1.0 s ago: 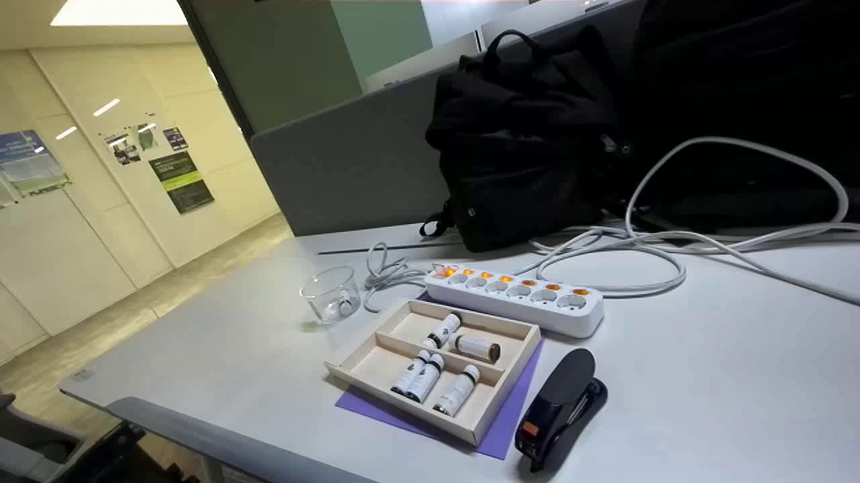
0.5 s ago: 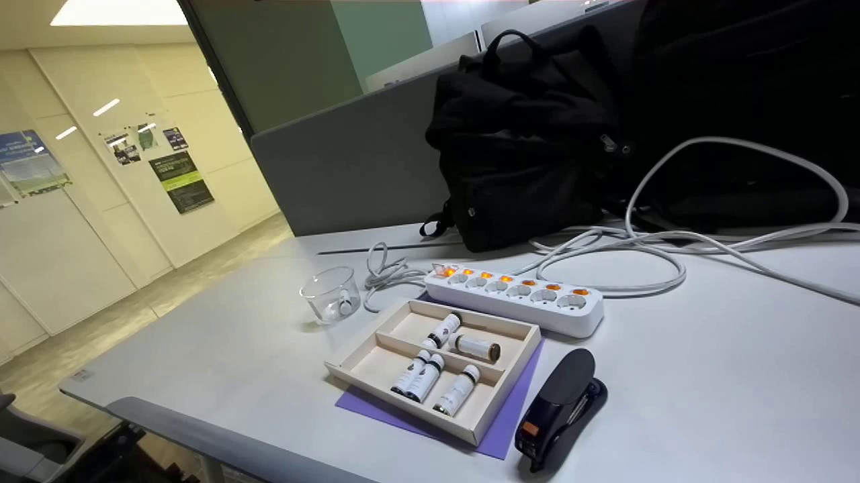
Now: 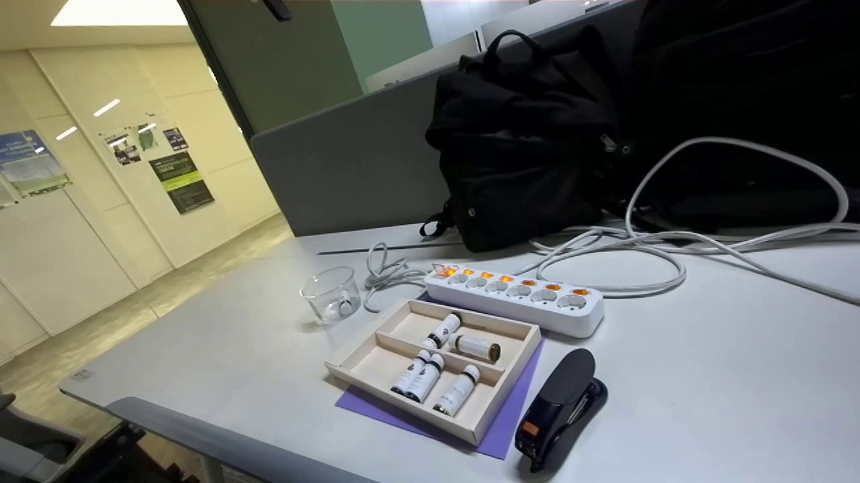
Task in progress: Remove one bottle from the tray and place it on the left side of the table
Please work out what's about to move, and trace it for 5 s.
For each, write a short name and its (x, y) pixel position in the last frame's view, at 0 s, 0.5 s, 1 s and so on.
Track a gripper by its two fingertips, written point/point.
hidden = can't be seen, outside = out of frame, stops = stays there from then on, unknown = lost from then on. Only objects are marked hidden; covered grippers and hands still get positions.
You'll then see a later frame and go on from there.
small white-labelled brown bottle: (476, 349) (476, 349) (476, 349) (476, 349) (476, 349) (476, 349) (476, 349) (478, 346) (475, 343) (432, 319) (390, 284)
black two-finger robot gripper: (286, 19)/(357, 0) (382, 98)/(452, 39) (409, 133)/(478, 81) (416, 208)/(479, 167) (426, 317)/(481, 280) (437, 325)/(489, 289) (456, 338)/(492, 307) (470, 347)/(491, 324) (475, 351)/(486, 335) (431, 327)/(442, 313) (391, 291)/(400, 280)

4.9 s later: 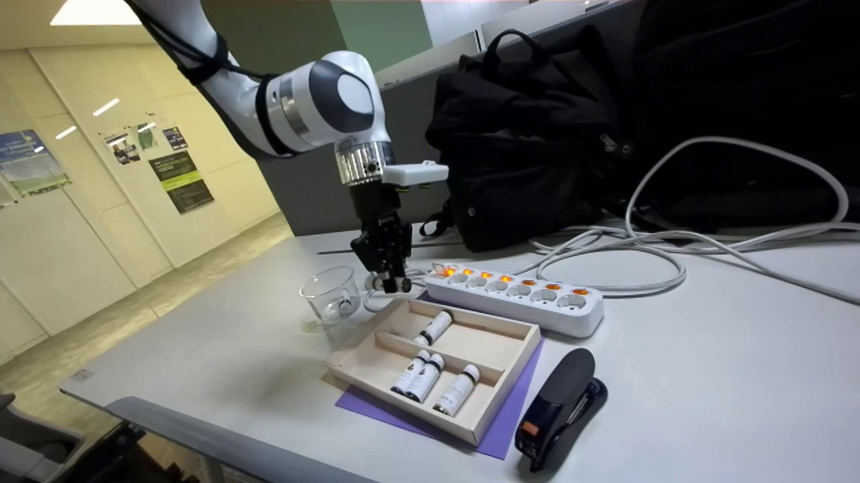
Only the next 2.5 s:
black two-finger robot gripper: (390, 291)/(402, 279) (394, 291)/(397, 281) (399, 291)/(392, 283) (403, 284)/(395, 276) stops

